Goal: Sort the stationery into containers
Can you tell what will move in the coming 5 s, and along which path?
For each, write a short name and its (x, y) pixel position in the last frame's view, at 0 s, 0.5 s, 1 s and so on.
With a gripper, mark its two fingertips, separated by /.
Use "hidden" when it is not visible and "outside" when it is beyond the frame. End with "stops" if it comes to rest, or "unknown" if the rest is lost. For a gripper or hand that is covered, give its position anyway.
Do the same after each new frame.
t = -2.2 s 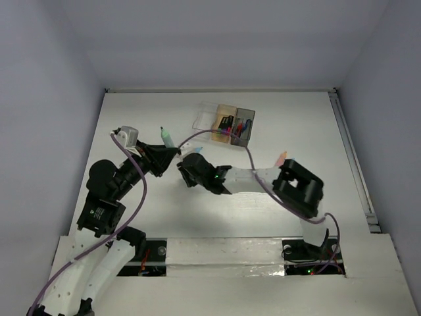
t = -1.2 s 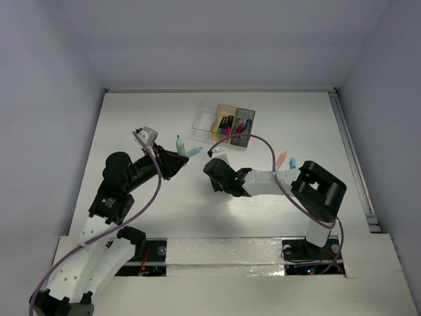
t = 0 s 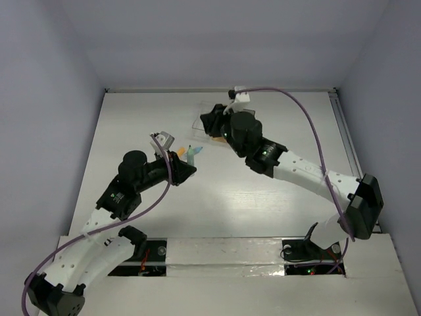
green highlighter: (191, 159) (186, 159) (185, 157) (184, 156) (181, 156) (179, 156) (178, 157) (180, 161) (184, 166) (188, 168) (192, 161)
green cap: hidden hidden (182, 132) hidden hidden hidden (176, 148) (178, 153) (184, 157) (189, 157) (193, 146)
robot's left gripper: (193, 166)/(195, 167) (189, 165)/(191, 166) (187, 163)/(190, 164) (186, 162)/(188, 163) (183, 161)/(186, 161) (181, 161)/(183, 162) (180, 162)/(182, 163) (182, 168)/(184, 169) (186, 170)/(188, 171) (188, 167)/(190, 168) (190, 158)/(192, 159)
robot's right gripper: (203, 114)/(208, 114) (185, 115)/(189, 114) (180, 120)/(185, 119) (177, 125)/(182, 124) (175, 132)/(180, 130) (172, 136)/(177, 135) (171, 139)/(175, 137) (174, 147)/(179, 145) (181, 150)/(185, 149) (187, 152)/(192, 151) (200, 152)/(210, 144)

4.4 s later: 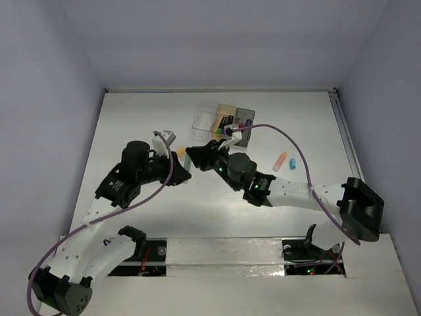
green highlighter: (187, 169) (191, 162) (195, 157) (195, 158) (195, 141) (198, 120) (204, 113) (200, 116) (183, 123) (179, 122) (180, 122)
green cap: (188, 159) (192, 148) (195, 141) (195, 142) (194, 127) (198, 107) (206, 101) (196, 107) (174, 120) (170, 121) (170, 120)
robot's left gripper: (188, 172)/(190, 173) (188, 158)/(190, 158) (199, 162)/(200, 163) (199, 164)/(201, 165) (184, 163)/(198, 172) (175, 161)/(193, 170) (172, 161)/(191, 169) (171, 160)/(190, 168) (171, 160)/(190, 169) (172, 162)/(191, 172) (162, 159)/(183, 165)
robot's right gripper: (186, 151)/(190, 150) (198, 152)/(208, 146) (191, 162)/(195, 154) (189, 158)/(190, 154) (191, 134)/(191, 134) (197, 112)/(198, 111) (204, 108)/(206, 108) (202, 106)/(210, 106) (232, 108)/(232, 108) (251, 143)/(253, 143) (184, 103)/(187, 101)

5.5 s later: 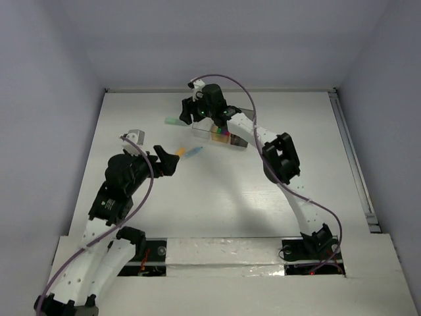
green highlighter: (180, 122) (180, 122) hidden hidden hidden hidden (172, 119) hidden hidden hidden (205, 124)
green cap: (170, 120) hidden hidden hidden hidden hidden hidden hidden hidden hidden (207, 118)
robot's left gripper: (158, 156)/(178, 156) (161, 141)/(174, 129) (171, 125)/(184, 115) (173, 124)/(184, 115) (173, 123)/(178, 118) (167, 120)/(170, 118) (182, 93)/(186, 91) (208, 113)/(212, 112) (207, 112)/(211, 112) (201, 104)/(214, 104) (203, 149)/(215, 151)
robot's right gripper: (179, 117)/(189, 112) (209, 82)/(222, 76) (235, 100)/(249, 92) (230, 109)/(242, 101) (230, 111)/(241, 103) (229, 111)/(241, 103) (229, 113)/(241, 105) (231, 111)/(243, 104) (232, 110)/(245, 103) (247, 107)/(251, 106) (271, 152)/(277, 153)

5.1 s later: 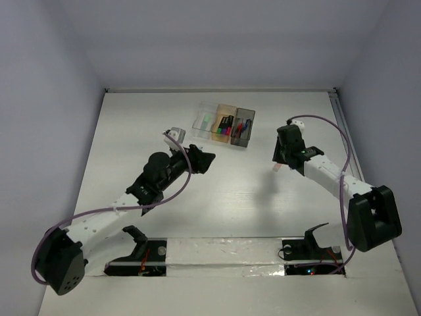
blue highlighter: (191, 153) (191, 153) (191, 153) hidden hidden hidden hidden (208, 159) (205, 162) (200, 164) (201, 164)
robot's left gripper: (202, 150)/(214, 154) (197, 155)/(208, 159) (174, 150)/(188, 153) (175, 150)/(190, 154) (176, 151)/(191, 154) (175, 150)/(191, 153) (185, 172)/(196, 172) (201, 176)/(209, 175) (204, 170)/(210, 169) (205, 168)/(207, 168) (204, 169)/(206, 169)
robot's right gripper: (278, 155)/(284, 156) (258, 154)/(269, 155) (197, 151)/(209, 150) (188, 151)/(201, 151) (190, 151)/(202, 150) (202, 155)/(206, 155) (211, 154)/(215, 154) (204, 153)/(209, 152) (200, 156)/(204, 155) (196, 159)/(200, 158) (201, 155)/(209, 153)

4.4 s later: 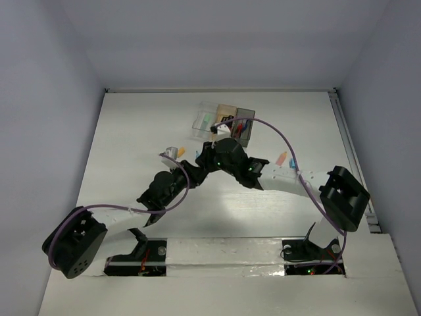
blue highlighter: (200, 164) (201, 164) (201, 164) (203, 165) (206, 166) (208, 167) (208, 167) (213, 169) (219, 163) stops
blue cap: (293, 164) hidden hidden hidden hidden (293, 164) (292, 164) (280, 136) (238, 132) (227, 134) (223, 137)
robot's left gripper: (205, 168)/(208, 168) (204, 169)/(206, 169) (204, 170)/(206, 171) (210, 173)/(212, 174) (211, 174)/(213, 175) (211, 174)/(213, 175) (211, 174)/(212, 175) (216, 176)/(217, 177) (224, 171)/(225, 172) (224, 164)/(225, 165) (224, 165)/(225, 166)
robot's right gripper: (196, 159)/(201, 158) (198, 158)/(204, 157) (248, 139)/(254, 139) (290, 161)/(300, 165) (292, 159)/(301, 160) (290, 161)/(299, 161) (292, 161)/(296, 161) (278, 131)/(281, 131) (231, 126)/(232, 125) (228, 131)/(227, 129) (222, 133)/(221, 132)

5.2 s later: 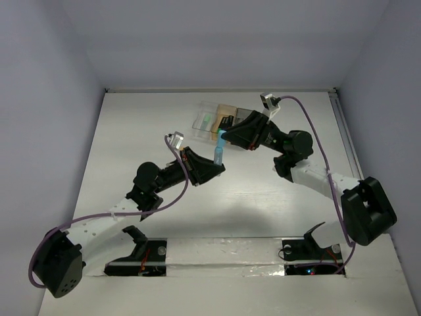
blue highlighter: (218, 159) (217, 159) (217, 158) (217, 162) (215, 171) (212, 178) (209, 178) (207, 175) (207, 169) (201, 151) (205, 118)
blue cap: (221, 138) (221, 137) (220, 138) (217, 147) (215, 157) (213, 163) (211, 164) (210, 161) (209, 154) (202, 140) (206, 109)
robot's left gripper: (224, 165)/(224, 166) (223, 166)/(224, 167) (223, 163)/(224, 164) (222, 167)/(222, 169) (221, 176)/(222, 177) (217, 183)/(218, 184) (212, 183)/(214, 184) (209, 179)/(210, 180) (210, 175)/(211, 176) (187, 157)/(201, 163) (171, 151)/(190, 158)
robot's right gripper: (221, 133)/(220, 131) (221, 130)/(220, 128) (219, 133)/(218, 131) (217, 145)/(216, 144) (211, 156)/(211, 154) (210, 164)/(210, 163) (208, 164)/(209, 163) (209, 163)/(209, 162) (206, 156)/(207, 155) (200, 136)/(202, 136) (205, 101)/(207, 102)

